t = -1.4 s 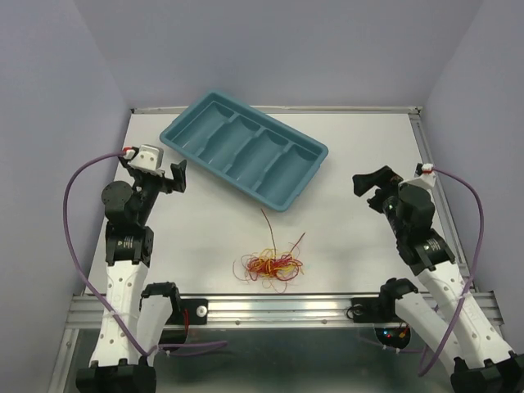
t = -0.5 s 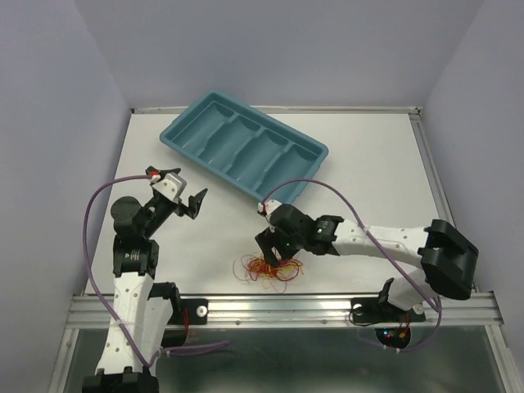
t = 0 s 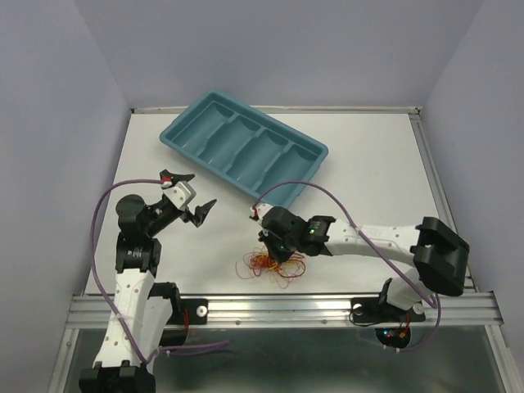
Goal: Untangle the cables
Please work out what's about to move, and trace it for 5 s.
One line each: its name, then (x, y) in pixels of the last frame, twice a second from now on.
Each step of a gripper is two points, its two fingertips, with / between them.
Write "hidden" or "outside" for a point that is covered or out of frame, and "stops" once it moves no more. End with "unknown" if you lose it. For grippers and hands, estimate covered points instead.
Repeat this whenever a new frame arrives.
tangle of red, yellow and pink wires: (272, 264) (276, 261) (280, 257) (286, 253) (289, 249) (293, 246) (294, 235) (275, 207) (269, 233) (276, 229) (279, 211)
thick red cable: (278, 261) (280, 258) (283, 256) (286, 251) (290, 248) (293, 245) (293, 233) (270, 198) (271, 221) (286, 224) (313, 213)
robot's left gripper: (195, 176)/(216, 199) (248, 207)/(255, 237) (265, 225)/(266, 254) (274, 259)/(274, 259) (267, 233)/(267, 266) (279, 242)/(276, 274) (277, 235)/(277, 235) (243, 207)/(243, 207) (260, 231)/(260, 231) (258, 226)/(258, 226) (219, 194)/(221, 195)
robot's right gripper: (271, 255)/(271, 255) (267, 241)/(267, 241) (268, 242)/(268, 242) (288, 229)/(288, 229) (290, 222)/(290, 222) (288, 222)/(288, 222) (323, 209)/(323, 209) (368, 204)/(376, 207) (275, 235)/(296, 217) (299, 212)/(299, 212) (375, 204)/(375, 204)

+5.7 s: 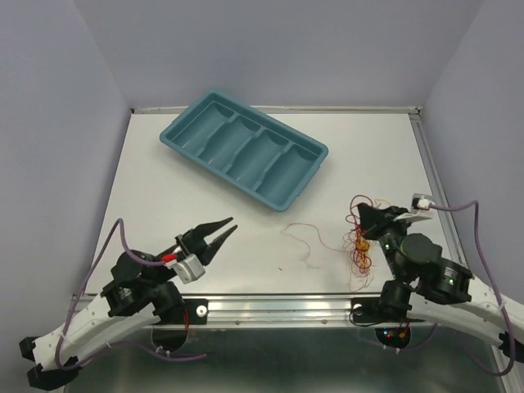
tangle of red, yellow and pink wires: (357, 247) (301, 251) (277, 236) (284, 230) (293, 214) (290, 232) (272, 235) (264, 221) (264, 218) (263, 216) (262, 210)
thick red cable: (360, 232) (309, 233) (280, 218) (284, 213) (295, 196) (307, 212) (292, 221) (281, 220) (278, 222) (276, 221) (277, 218)
robot's left gripper: (235, 218)/(239, 225) (265, 224)/(269, 250) (277, 222)/(280, 240) (284, 217)/(288, 234) (294, 213)/(294, 213) (291, 231)/(291, 231) (272, 232)/(272, 232) (263, 215)/(263, 215) (264, 213)/(264, 213) (251, 202)/(251, 202) (260, 209)/(260, 209)
robot's right gripper: (358, 203)/(358, 203) (312, 209)/(312, 209) (278, 195)/(278, 195) (276, 195)/(276, 195) (291, 180)/(291, 180) (339, 165)/(343, 163) (307, 199)/(329, 191) (268, 234)/(280, 219) (263, 231)/(269, 222) (261, 232)/(272, 218) (266, 224)/(266, 224)

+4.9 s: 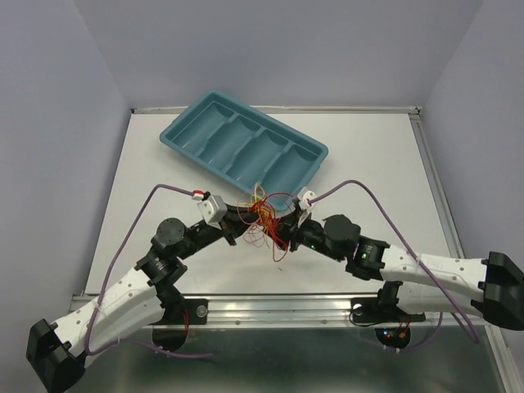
tangle of red, yellow and pink wires: (262, 214) (260, 197) (281, 193) (269, 201) (266, 191) (263, 192) (260, 192) (262, 192) (259, 191) (256, 188) (260, 213)
thick red cable: (276, 219) (281, 210) (297, 202) (285, 207) (282, 200) (280, 200) (278, 199) (274, 201) (272, 204) (273, 211) (278, 219)
robot's left gripper: (260, 210)/(260, 210) (237, 186)/(247, 192) (216, 176)/(241, 193) (259, 214)/(266, 243) (264, 207)/(273, 227) (255, 198)/(268, 217) (256, 195)/(267, 210) (259, 198)/(259, 198) (253, 192)/(253, 192) (243, 172)/(243, 172) (258, 198)/(258, 198)
robot's right gripper: (263, 228)/(268, 222) (283, 211)/(284, 211) (297, 213)/(298, 212) (285, 221)/(285, 221) (282, 210)/(282, 210) (282, 208)/(282, 208) (274, 213)/(275, 212) (267, 218)/(267, 218) (258, 223)/(258, 223) (262, 253)/(263, 248) (261, 245)/(269, 228)

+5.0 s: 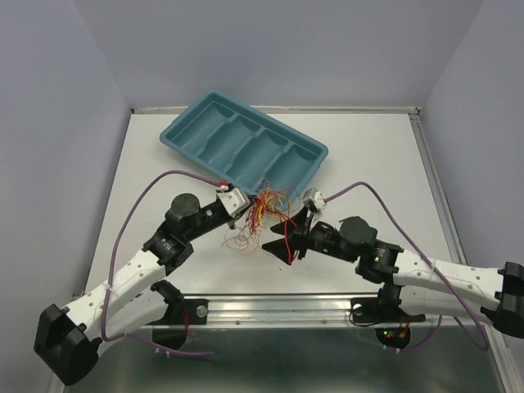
tangle of red, yellow and pink wires: (260, 213) (265, 240) (267, 236) (262, 213) (266, 218) (279, 208) (292, 197) (289, 185) (279, 183) (261, 205) (199, 239)
thick red cable: (278, 219) (280, 230) (284, 228) (284, 216) (286, 215) (300, 207) (314, 199) (329, 192) (355, 194) (348, 208) (272, 224)
robot's left gripper: (258, 198)/(258, 198) (266, 228)/(266, 228) (265, 228)/(265, 228) (253, 201)/(253, 201) (261, 211)/(261, 211) (264, 215)/(264, 215) (251, 197)/(251, 197) (229, 175)/(229, 175) (195, 161)/(195, 161) (180, 160)/(180, 160) (217, 185)/(217, 185)
robot's right gripper: (261, 245)/(269, 228) (260, 240)/(272, 220) (265, 234)/(269, 225) (291, 212)/(299, 207) (265, 228)/(280, 215) (272, 219)/(272, 218) (283, 201)/(284, 201) (347, 193)/(348, 193) (389, 195)/(389, 195) (386, 190)/(403, 201) (311, 207)/(341, 200)

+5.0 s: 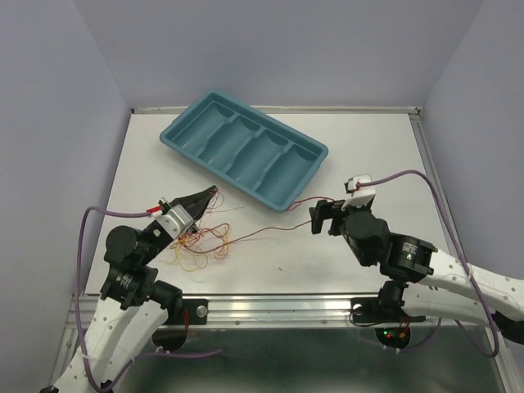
tangle of red, yellow and pink wires: (199, 239) (233, 232) (183, 221) (174, 231) (177, 237) (155, 230) (190, 217) (197, 218) stops
thick red cable: (272, 224) (295, 248) (263, 243) (256, 252) (260, 254) (253, 241) (324, 216) (310, 206) (280, 143) (260, 113) (286, 109)
robot's left gripper: (217, 185)/(217, 185) (177, 146)/(177, 146) (155, 145)/(155, 145) (139, 145)/(139, 145) (120, 148)/(120, 148) (109, 134)/(109, 134) (151, 162)/(151, 162) (177, 187)/(189, 194) (192, 188)/(211, 212) (208, 170)/(228, 194) (212, 167)/(232, 191)
robot's right gripper: (310, 207)/(341, 200) (280, 227)/(307, 212) (252, 251)/(268, 227) (241, 253)/(255, 230) (234, 258)/(244, 236) (250, 226)/(250, 226) (341, 180)/(341, 180) (309, 173)/(309, 173) (300, 83)/(300, 83) (277, 48)/(277, 48) (295, 58)/(295, 58)

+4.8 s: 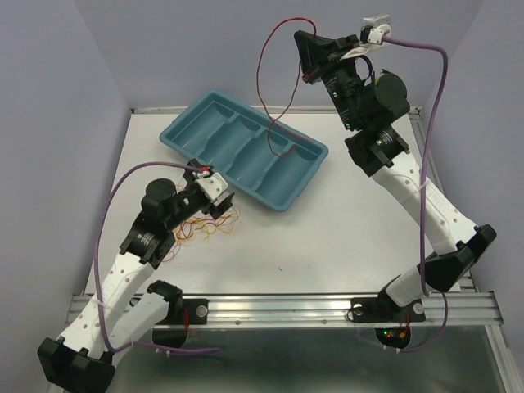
thick red cable: (284, 90) (289, 138) (287, 153) (281, 156) (273, 156) (273, 164) (282, 174) (290, 177) (292, 176) (290, 176) (287, 176)
robot's left gripper: (213, 167)/(233, 191) (211, 167)/(232, 190) (219, 158)/(239, 181) (241, 150)/(259, 170) (238, 147)/(257, 163) (253, 163)/(253, 163) (282, 179)/(282, 179) (284, 180)/(284, 180) (275, 178)/(285, 186) (257, 150)/(272, 165) (209, 177)/(226, 196)
robot's right gripper: (295, 31)/(295, 31) (298, 103)/(298, 103) (300, 127)/(300, 127) (286, 125)/(286, 125) (267, 133)/(267, 133) (277, 143)/(277, 143) (294, 164)/(294, 164) (301, 152)/(314, 155) (316, 137)/(330, 141) (312, 144)/(325, 148) (287, 169)/(303, 169)

